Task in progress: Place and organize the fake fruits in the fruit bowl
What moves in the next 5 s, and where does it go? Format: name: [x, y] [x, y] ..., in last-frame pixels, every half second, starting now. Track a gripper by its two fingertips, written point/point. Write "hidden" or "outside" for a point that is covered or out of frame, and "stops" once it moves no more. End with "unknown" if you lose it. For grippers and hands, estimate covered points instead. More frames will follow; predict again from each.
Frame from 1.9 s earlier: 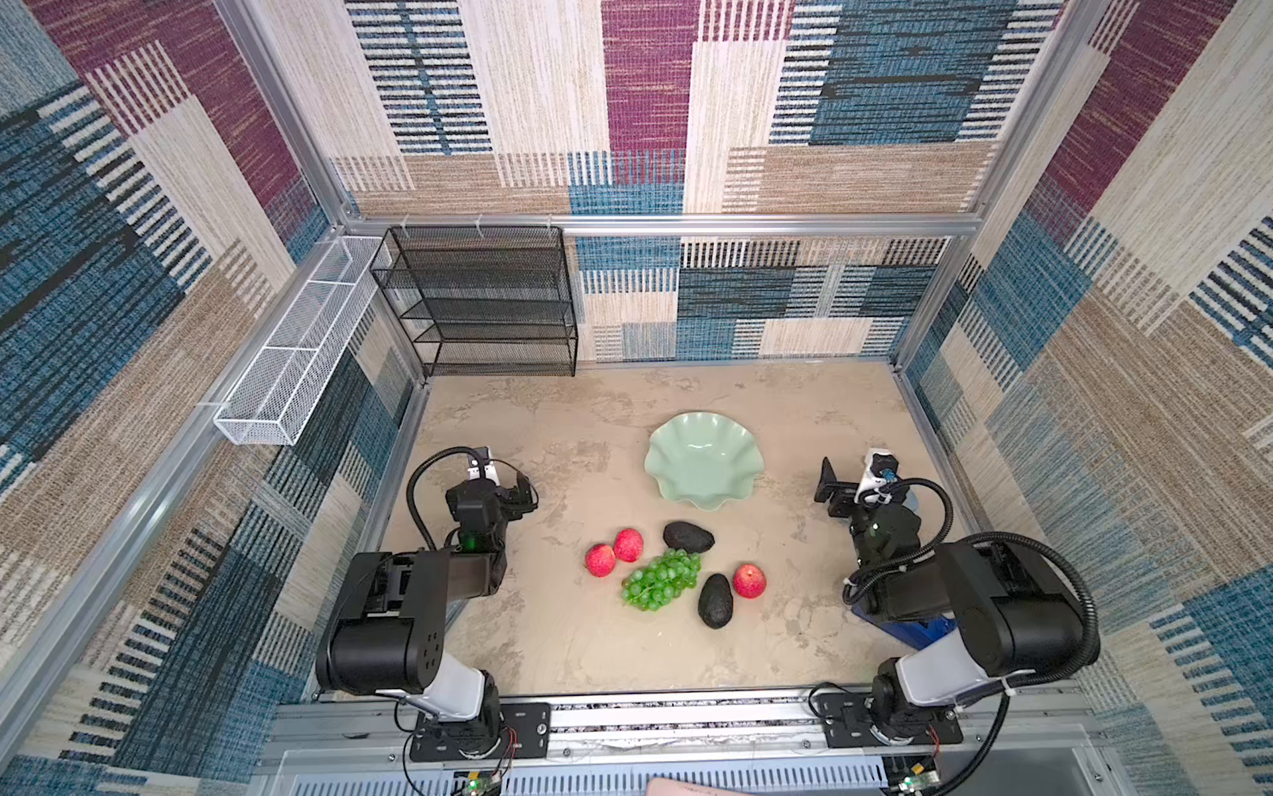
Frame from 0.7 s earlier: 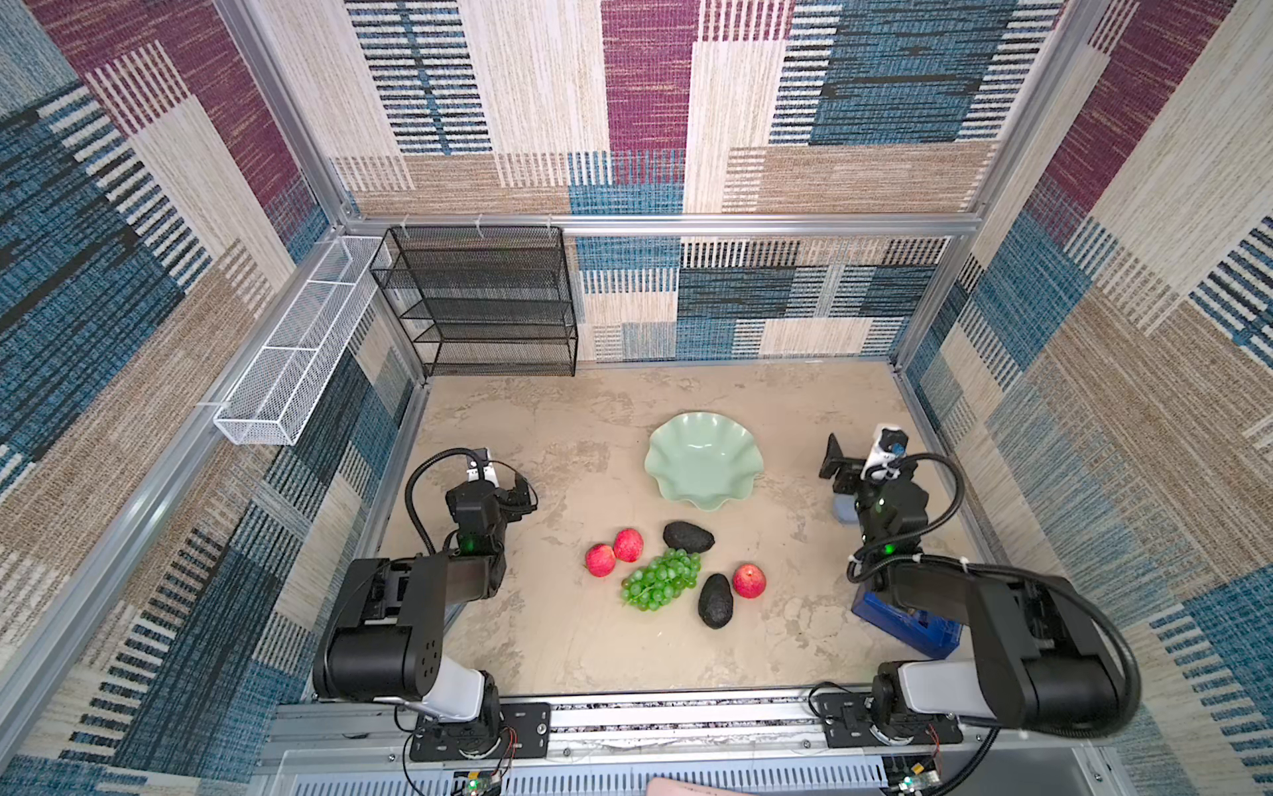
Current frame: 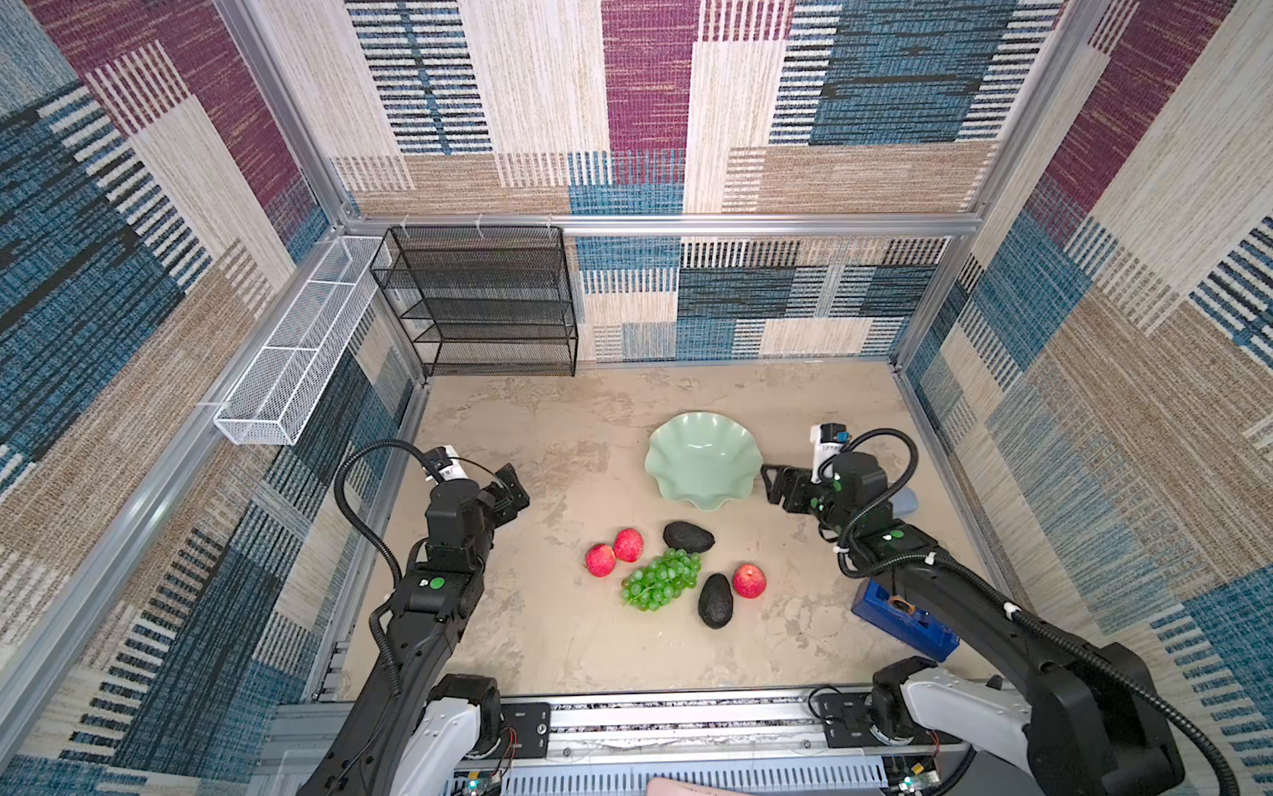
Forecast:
red apple: [748, 579] [748, 579] [752, 579] [730, 494] hidden hidden [688, 458] [688, 458] [688, 458] [688, 458] hidden
red apple: [601, 559] [601, 559] [601, 559] [601, 559] [601, 559] [601, 559] [601, 559] [600, 560] [597, 560] [651, 488] [709, 462]
robot's left gripper: [463, 492]/[511, 468] [474, 511]/[522, 488] [477, 515]/[524, 492] [474, 523]/[522, 500] [472, 546]/[518, 519] [482, 557]/[525, 531] [547, 563]/[586, 544] [575, 560]/[611, 546] [583, 564]/[604, 556] [628, 480]/[649, 475] [711, 452]/[732, 451]
robot's right gripper: [762, 469]/[799, 473] [734, 566]/[772, 569] [739, 577]/[763, 580] [718, 486]/[743, 486] [680, 450]/[702, 448] [672, 448]/[703, 445] [700, 442]/[742, 437] [708, 453]/[749, 448] [709, 455]/[751, 450] [733, 471]/[776, 467] [758, 489]/[801, 487]

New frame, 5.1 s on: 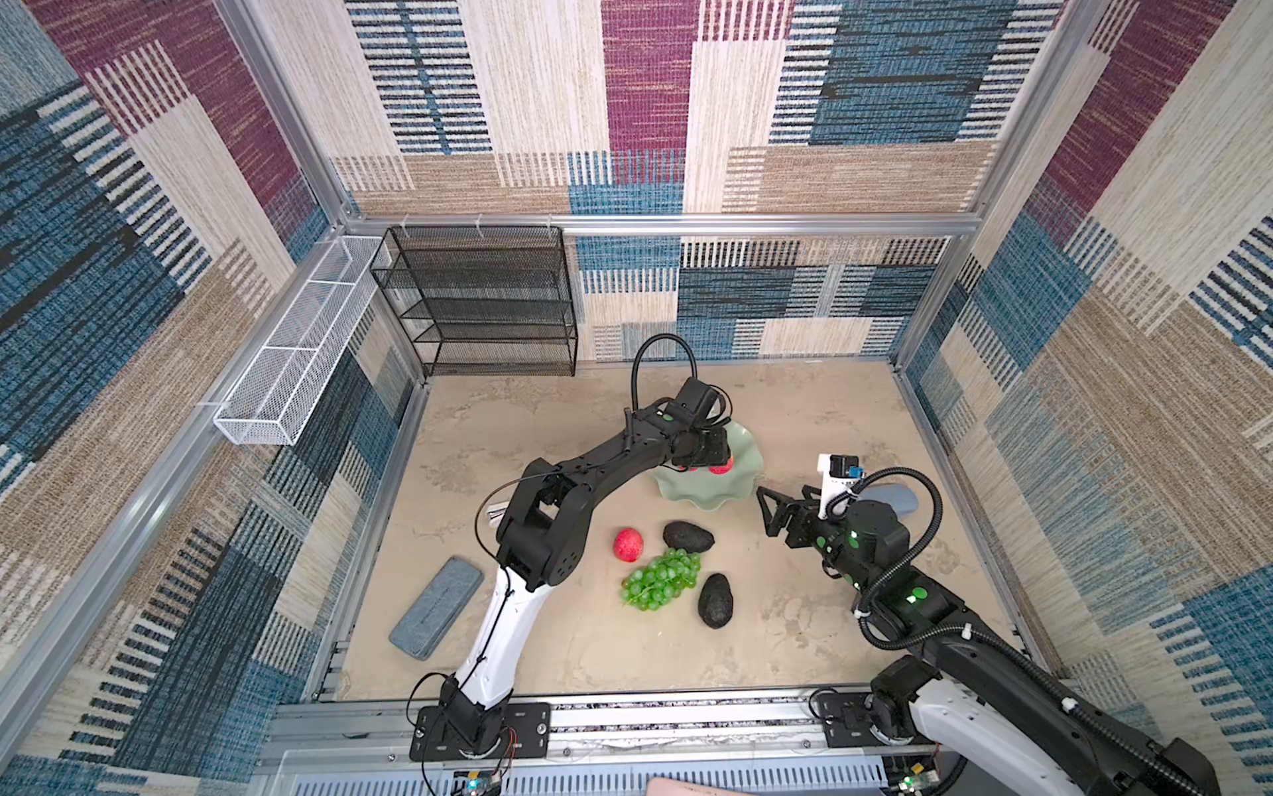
dark avocado: [716, 599] [716, 599] [716, 599] [724, 596] [728, 509] [710, 460] [702, 478] stops
robot's left gripper: [711, 456]/[732, 454] [707, 446]/[735, 443] [616, 443]/[654, 437] [530, 531]/[572, 515] [536, 529]/[578, 514] [533, 538]/[576, 522] [536, 543]/[578, 528] [583, 543]/[623, 533] [607, 553]/[642, 545] [617, 535]/[640, 530] [651, 472]/[676, 473]
robot's right gripper: [759, 491]/[801, 489] [750, 500]/[791, 499] [705, 586]/[743, 579] [706, 597]/[729, 594] [723, 500]/[748, 499] [696, 453]/[719, 451] [689, 437]/[727, 434] [717, 443]/[762, 438] [722, 468]/[766, 462] stops

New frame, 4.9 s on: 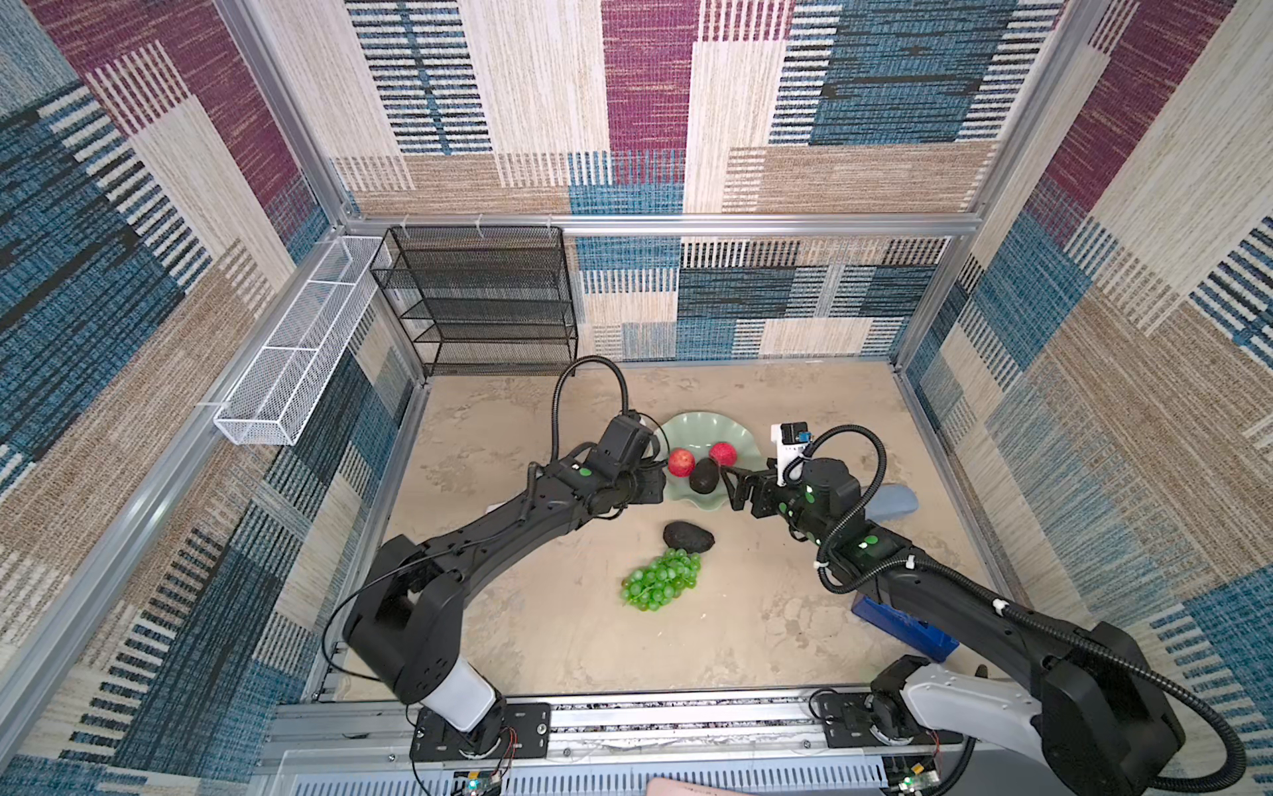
dark avocado: [688, 535] [688, 535] [688, 535] [688, 535] [687, 536] [696, 537] [731, 536] [724, 451] [701, 442] stops
robot's left gripper: [640, 481]/[664, 481] [667, 474]/[691, 476] [662, 459]/[697, 461] [577, 478]/[621, 475] [504, 541]/[549, 526] [504, 547]/[550, 531] [521, 536]/[567, 523] [529, 531]/[575, 519] [522, 535]/[568, 523] [527, 535]/[573, 525] [579, 530]/[618, 545]
robot's right gripper: [723, 468]/[767, 462] [729, 478]/[773, 473] [727, 492]/[769, 483] [687, 548]/[725, 527] [670, 542]/[708, 522] [678, 537]/[707, 526] [723, 542]/[749, 536] [714, 447]/[740, 440] [684, 432]/[703, 416] [675, 424]/[710, 397] [656, 576]/[678, 525]

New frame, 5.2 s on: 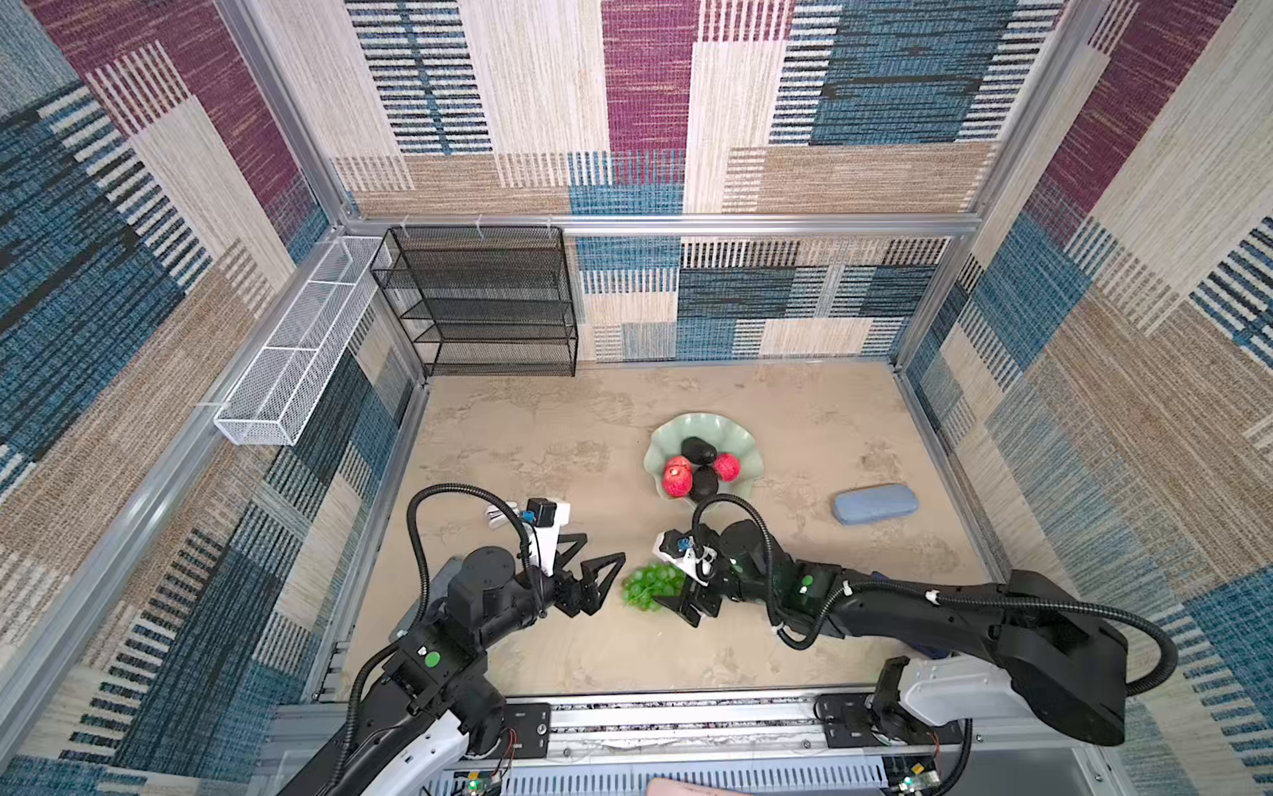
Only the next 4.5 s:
green grape bunch: [662, 577] [658, 579] [654, 563] [684, 503] [709, 456] stops
robot's left gripper: [587, 537]/[623, 556] [589, 540]/[626, 559] [586, 532]/[624, 552] [585, 531]/[623, 551] [586, 531]/[625, 550] [588, 527]/[628, 547] [569, 511]/[616, 525] [446, 518]/[501, 499] [460, 490]/[512, 479] [467, 485]/[517, 476]
robot's right gripper: [653, 598]/[672, 544] [652, 607]/[668, 553] [642, 585]/[652, 555] [657, 541]/[664, 529] [690, 460]/[700, 453] [678, 449]/[706, 436] [708, 455]/[752, 438] [806, 465]/[862, 470] [835, 460]/[889, 468] [821, 463]/[873, 465]

